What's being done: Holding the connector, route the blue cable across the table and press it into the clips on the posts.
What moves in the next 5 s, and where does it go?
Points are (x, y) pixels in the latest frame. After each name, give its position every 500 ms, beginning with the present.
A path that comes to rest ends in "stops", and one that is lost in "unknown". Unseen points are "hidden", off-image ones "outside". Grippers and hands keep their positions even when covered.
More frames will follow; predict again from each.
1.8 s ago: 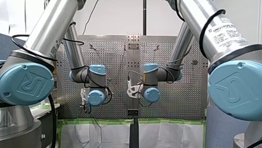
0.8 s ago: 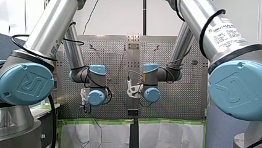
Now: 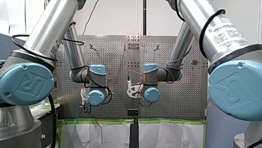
robot's left gripper: (107, 89) (107, 89) (107, 89) (107, 89) (107, 89) (107, 89) (107, 89) (107, 89) (104, 89) (104, 88) (105, 82)
robot's right gripper: (140, 88) (140, 88) (140, 88) (140, 88) (140, 88) (140, 88) (140, 88) (140, 88) (141, 88) (141, 88) (137, 77)

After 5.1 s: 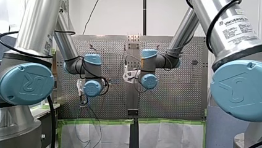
blue cable: (89, 111) (86, 106) (83, 103) (82, 100) (80, 97) (80, 91) (81, 88) (80, 86) (79, 86) (79, 85) (81, 82)
robot's left gripper: (104, 80) (99, 66) (94, 60) (90, 58) (87, 51) (87, 47) (85, 44) (84, 43) (83, 46) stops
robot's right gripper: (135, 73) (126, 73) (120, 69) (117, 61) (114, 54) (114, 48) (114, 38) (111, 40) (110, 44) (112, 46) (113, 47)

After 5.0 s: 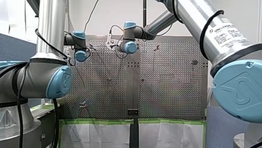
blue cable: (81, 82) (77, 84) (77, 86) (77, 86) (77, 85) (82, 84) (84, 83) stops
robot's left gripper: (83, 46) (81, 47) (83, 48) (82, 50) (79, 52) (79, 56) (84, 62) (84, 58) (86, 53) (91, 44) (94, 45)
robot's right gripper: (113, 47) (113, 45) (114, 44) (116, 41) (116, 42) (115, 48) (116, 49) (117, 51) stops

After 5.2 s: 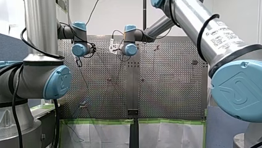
blue cable: (85, 83) (85, 83) (85, 83) (85, 83) (85, 83) (85, 83) (83, 86) (81, 88) stops
robot's left gripper: (94, 46) (96, 46) (98, 47) (101, 49) (101, 52) (101, 52) (98, 56) (96, 66) (97, 73) (97, 75) (99, 82)
robot's right gripper: (118, 51) (117, 51) (117, 52) (117, 52) (117, 52) (117, 52) (118, 56) (119, 64) (119, 74) (120, 77) (122, 80)

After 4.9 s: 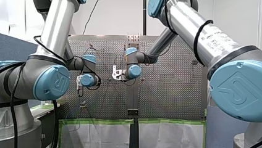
robot's left gripper: (99, 81) (99, 80) (99, 80) (98, 78) (98, 77) (98, 80) (98, 77) (101, 77) (110, 74) (113, 78) (115, 78)
robot's right gripper: (122, 79) (125, 81) (129, 81) (131, 80) (132, 78) (132, 78) (132, 78) (132, 78) (132, 78) (132, 76) (131, 75)

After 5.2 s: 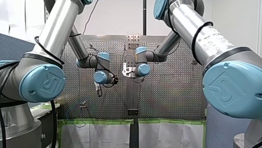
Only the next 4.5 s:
blue cable: (80, 87) (80, 87) (80, 87) (80, 87) (81, 84) (82, 81) (84, 77) (87, 72) stops
robot's left gripper: (117, 79) (117, 78) (117, 78) (115, 79) (116, 78) (116, 67) (116, 56) (116, 47) (118, 51) (117, 49)
robot's right gripper: (131, 75) (131, 75) (131, 75) (131, 75) (131, 69) (131, 63) (133, 49) (134, 36) (135, 45) (137, 44)

